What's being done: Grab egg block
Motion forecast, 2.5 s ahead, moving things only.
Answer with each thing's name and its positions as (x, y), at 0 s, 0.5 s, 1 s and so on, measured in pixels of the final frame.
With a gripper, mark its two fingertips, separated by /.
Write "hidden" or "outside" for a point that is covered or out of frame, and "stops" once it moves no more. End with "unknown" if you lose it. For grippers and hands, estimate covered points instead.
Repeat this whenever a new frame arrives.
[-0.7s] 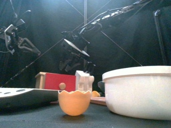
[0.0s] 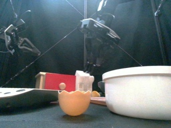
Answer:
right gripper: (90, 64)/(98, 66) (120, 62)/(130, 64) (158, 72)/(170, 74) (157, 84)/(169, 86) (156, 92)/(168, 95) (153, 95)/(166, 98)

